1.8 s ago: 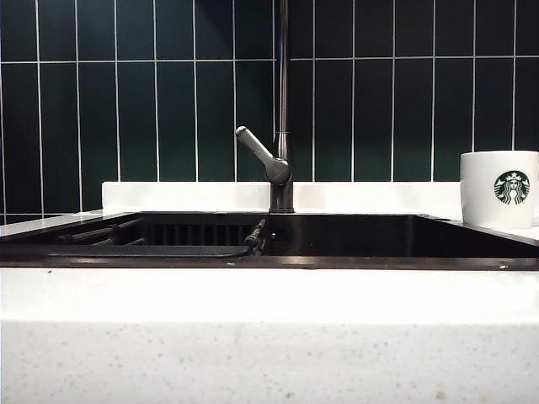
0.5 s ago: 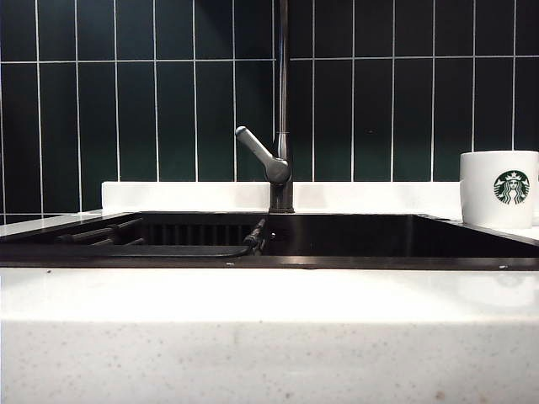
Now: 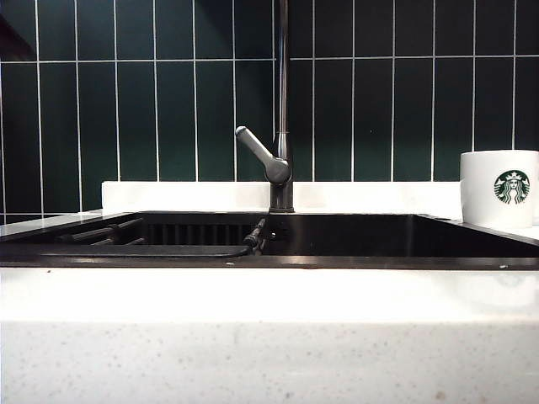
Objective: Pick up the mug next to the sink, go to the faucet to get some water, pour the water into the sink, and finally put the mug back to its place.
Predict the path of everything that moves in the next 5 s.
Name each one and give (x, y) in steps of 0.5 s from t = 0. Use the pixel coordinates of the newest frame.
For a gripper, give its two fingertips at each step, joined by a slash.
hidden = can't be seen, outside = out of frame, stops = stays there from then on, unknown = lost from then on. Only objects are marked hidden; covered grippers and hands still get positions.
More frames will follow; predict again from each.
white Starbucks mug: (501, 189) (501, 189) (501, 189) (501, 189) (502, 189) (503, 189) (504, 189) (502, 189) (501, 180) (488, 148) (425, 100)
robot's left gripper: (30, 47)/(32, 47) (69, 89)/(78, 88) (104, 111)/(111, 110) (126, 127)/(138, 124) (145, 141)/(156, 138) (145, 141)/(156, 138) (147, 140)/(158, 137) (148, 142)/(159, 139) (153, 141)/(163, 137) (157, 126)/(167, 122) (190, 132)/(197, 128)
robot's right gripper: outside outside outside outside outside outside outside outside outside outside (456, 99)/(459, 99)

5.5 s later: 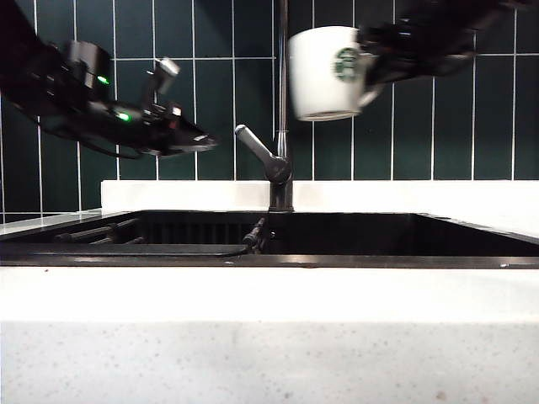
white Starbucks mug: (330, 73) (304, 59) (293, 48) (289, 47) (286, 49) (286, 55) (286, 57) (294, 73) (336, 102) (380, 118) (390, 106)
robot's left gripper: (216, 143)/(222, 140) (235, 125)/(242, 122) (250, 130)/(256, 127) (254, 133)/(258, 128) (255, 136)/(260, 132) (251, 140)/(258, 137) (250, 142)/(257, 139) (244, 136)/(253, 133) (218, 11)/(228, 1) (148, 27)/(164, 17) (124, 40)/(125, 39)
robot's right gripper: (365, 81)/(368, 81) (342, 74)/(345, 75) (331, 66)/(334, 67) (321, 66)/(324, 67) (322, 68)/(324, 69) (322, 73)/(324, 74) (322, 74)/(324, 75) (323, 77)/(326, 78) (357, 75)/(360, 73) (382, 86)/(382, 83) (379, 64)/(379, 61)

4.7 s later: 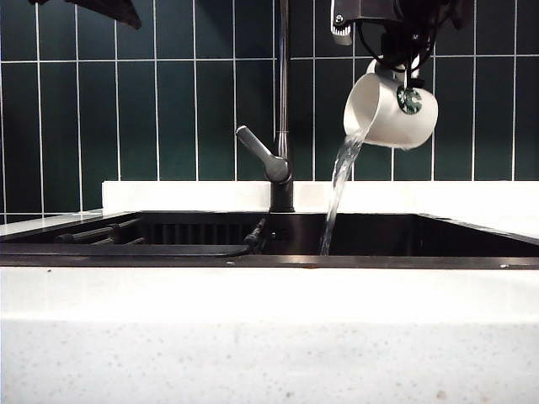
white Starbucks mug: (391, 107) (389, 105) (381, 100) (402, 99) (458, 85) (479, 118) (501, 151) (500, 170) (501, 181) (502, 185) (504, 188)
robot's left gripper: (137, 23)/(138, 22) (124, 42)/(126, 42) (128, 37)/(129, 36) (117, 16)/(118, 16) outside (54, 57)/(56, 56) (18, 95)/(20, 94) (15, 107)/(18, 106) stops
robot's right gripper: (382, 65)/(382, 62) (371, 62)/(370, 59) (354, 54)/(353, 51) (391, 57)/(391, 54) (499, 54)/(502, 52) (526, 110)/(530, 110) outside outside outside outside outside

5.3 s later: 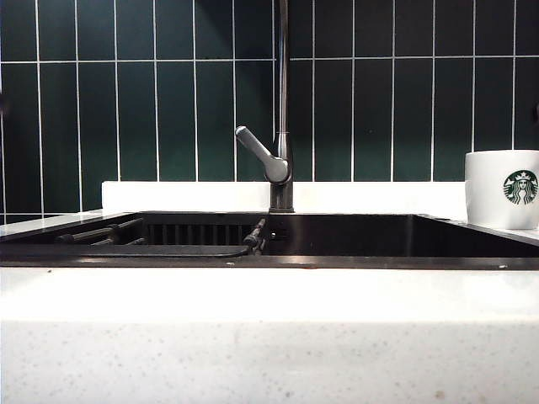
robot's left gripper: (3, 97)/(5, 96) outside outside outside outside outside outside outside outside outside outside

